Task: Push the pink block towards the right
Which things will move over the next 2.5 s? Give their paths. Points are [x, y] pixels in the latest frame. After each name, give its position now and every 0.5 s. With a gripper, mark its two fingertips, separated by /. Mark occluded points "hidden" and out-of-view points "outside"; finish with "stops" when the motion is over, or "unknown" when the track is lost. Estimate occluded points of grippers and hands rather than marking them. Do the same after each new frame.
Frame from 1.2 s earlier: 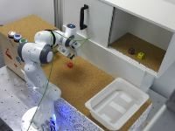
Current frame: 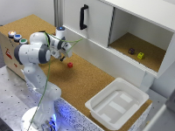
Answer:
pinkish-red block: [70, 65] [70, 65] [72, 66] [74, 68] [76, 71] [76, 71]
gripper: [66, 57]/[61, 53] [67, 58]/[66, 57] [71, 60]/[70, 60] [75, 63]/[75, 63] [77, 65]/[77, 65] [74, 65]/[74, 65]

